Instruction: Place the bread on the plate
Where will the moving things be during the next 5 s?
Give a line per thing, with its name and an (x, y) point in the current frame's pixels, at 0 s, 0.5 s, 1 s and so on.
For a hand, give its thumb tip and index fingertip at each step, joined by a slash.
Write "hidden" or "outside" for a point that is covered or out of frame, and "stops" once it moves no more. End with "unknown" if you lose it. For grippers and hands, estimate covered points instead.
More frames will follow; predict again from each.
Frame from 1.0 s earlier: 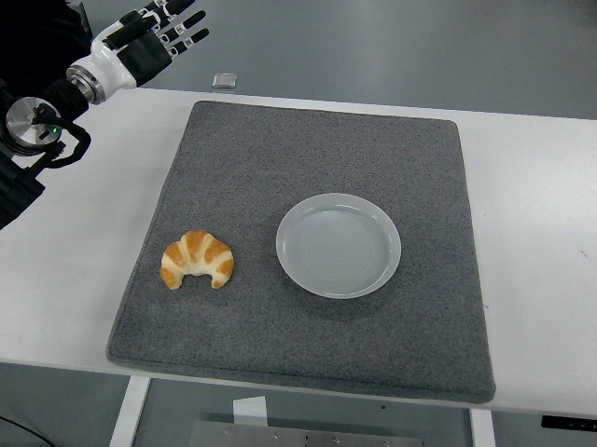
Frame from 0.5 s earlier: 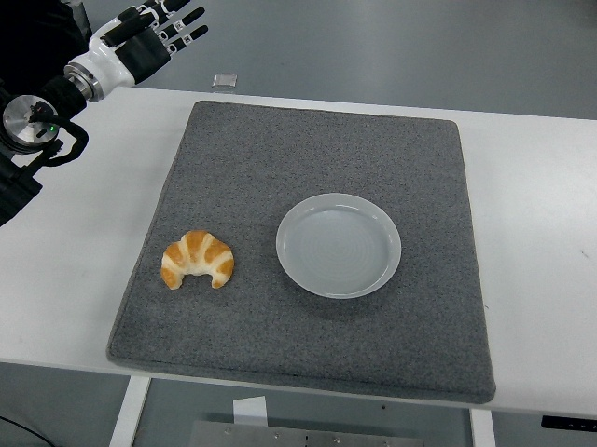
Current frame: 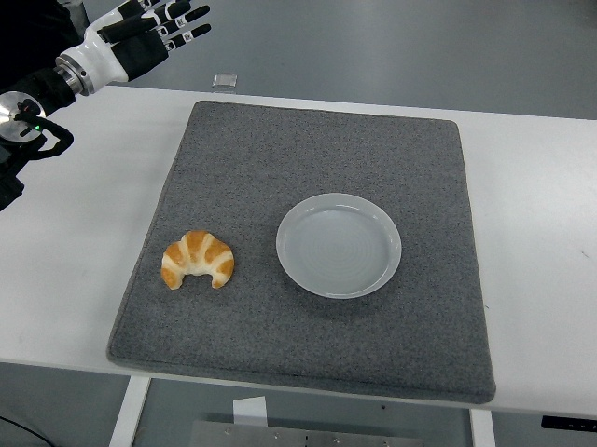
golden croissant: (197, 258) (197, 258) (197, 258) (197, 258) (197, 258) (197, 258) (197, 258) (197, 259) (197, 260) (197, 257) (196, 238)
black and white robot hand: (188, 7)/(168, 0) (180, 45)/(192, 1) (180, 110)/(211, 42) (178, 171)/(222, 96) (184, 218)/(230, 146) (189, 251)/(235, 183) (189, 270)/(241, 209) (196, 277)/(246, 217) (199, 280)/(245, 222) (200, 275)/(239, 230) (204, 251)/(231, 231)

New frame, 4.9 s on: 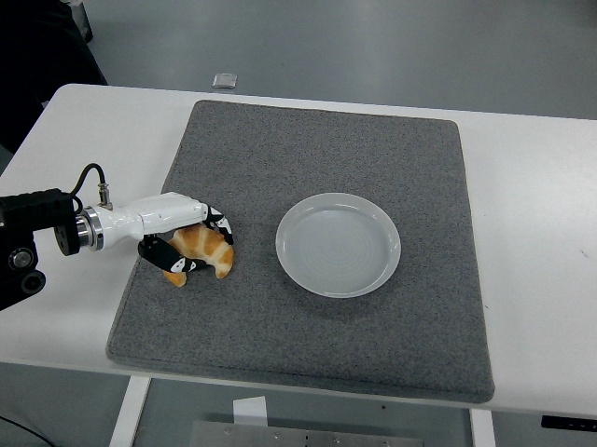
golden croissant: (198, 251) (192, 199) (233, 128) (302, 104) (336, 170) (329, 220) (325, 238) stops
black and white robot hand: (205, 264)/(231, 243) (199, 213)/(230, 194) (242, 144)/(275, 122) (311, 122)/(347, 99) (343, 186)/(377, 172) (335, 234)/(365, 223) (332, 250)/(359, 240) (334, 253)/(364, 240) (333, 241)/(387, 191) (317, 163)/(363, 84) (274, 76)/(290, 6)

